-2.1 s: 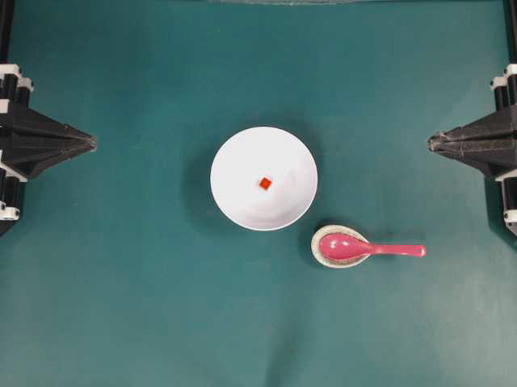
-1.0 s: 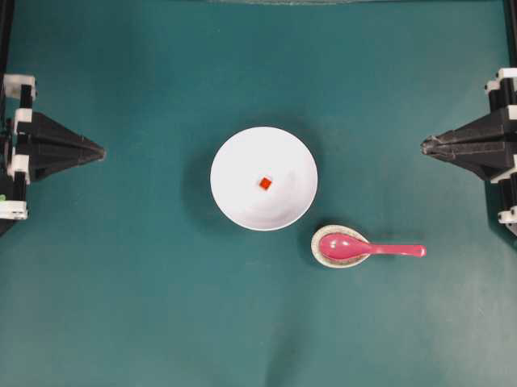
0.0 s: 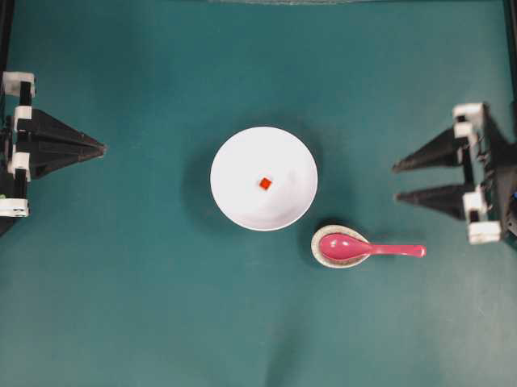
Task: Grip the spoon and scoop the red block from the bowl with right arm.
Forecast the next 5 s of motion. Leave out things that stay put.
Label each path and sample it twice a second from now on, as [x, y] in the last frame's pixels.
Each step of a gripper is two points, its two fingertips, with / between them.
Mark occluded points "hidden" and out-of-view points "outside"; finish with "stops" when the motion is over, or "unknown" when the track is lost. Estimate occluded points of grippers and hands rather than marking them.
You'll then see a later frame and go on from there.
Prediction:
pink spoon: [366, 248] [366, 248] [366, 248] [366, 248] [366, 248] [366, 248] [365, 249] [365, 247] [361, 224] [351, 183] [332, 156]
robot's right gripper: [401, 207]/[397, 158] [381, 261]/[376, 215] [386, 266]/[384, 223] [388, 267]/[386, 225] [390, 269]/[388, 227] [388, 270]/[387, 228] [387, 265]/[386, 231] [387, 263]/[385, 234] [385, 241]/[384, 211] [378, 197]/[376, 165] [362, 165]/[361, 133]

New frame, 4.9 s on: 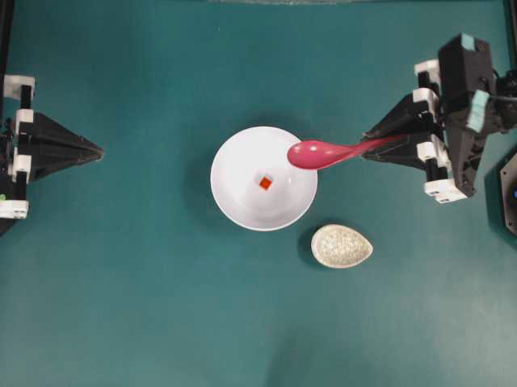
pink spoon: [339, 152] [307, 172] [307, 171] [300, 173] [291, 176] [282, 179] [260, 173] [255, 173] [254, 173] [254, 170] [260, 168]
small red block: [265, 184] [265, 184] [265, 184] [261, 183] [256, 183] [251, 182] [227, 173] [225, 174] [226, 177] [225, 173] [227, 171]
robot's right gripper: [367, 164]/[366, 131] [333, 178]/[333, 149] [319, 174]/[323, 146] [318, 180]/[320, 152] [302, 177]/[304, 149] [293, 183]/[295, 155] [270, 178]/[272, 150] [265, 179]/[267, 151] [262, 178]/[264, 149] [263, 176]/[266, 147] [275, 176]/[277, 146]

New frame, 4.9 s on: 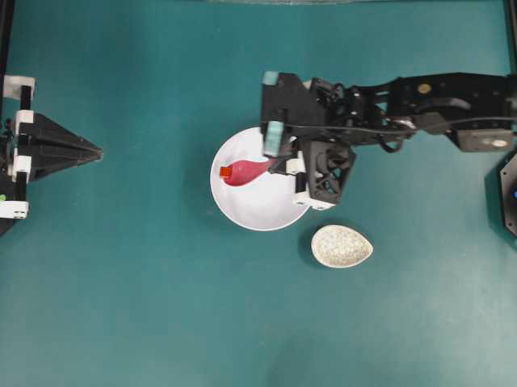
pink spoon: [258, 168] [268, 167] [283, 169] [286, 168] [290, 161] [294, 158] stops
small red block: [225, 172] [235, 168] [251, 168] [255, 166] [256, 159] [261, 157] stops
robot's right gripper: [270, 177]/[273, 147] [286, 179]/[288, 148] [305, 187]/[308, 157] [305, 182]/[309, 152] [309, 175]/[313, 144] [317, 172]/[320, 139] stops

